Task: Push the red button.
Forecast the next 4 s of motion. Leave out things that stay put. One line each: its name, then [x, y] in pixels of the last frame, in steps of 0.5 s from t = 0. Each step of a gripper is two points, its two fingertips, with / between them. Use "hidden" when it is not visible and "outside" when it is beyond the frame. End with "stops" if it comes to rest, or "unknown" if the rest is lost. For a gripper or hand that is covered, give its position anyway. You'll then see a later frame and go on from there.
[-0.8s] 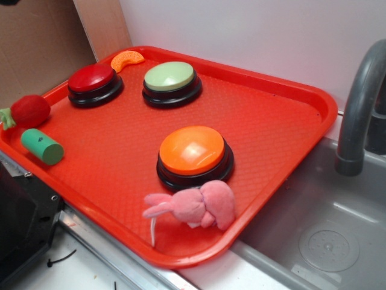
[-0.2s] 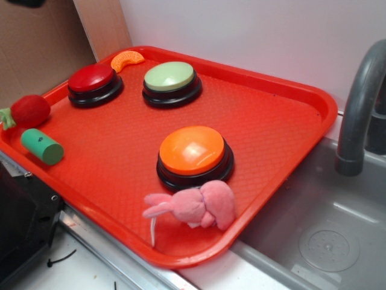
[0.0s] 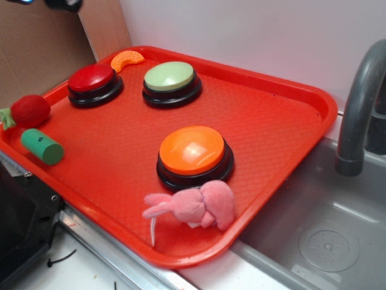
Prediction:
robot's right gripper: [34, 5]/[72, 11] [66, 46]/[104, 49] [81, 70]/[116, 75] [80, 71]/[115, 76] [65, 53]/[101, 58] [54, 37]/[91, 41] [49, 25]/[87, 29] [41, 18]/[81, 21] [35, 9]/[75, 12]

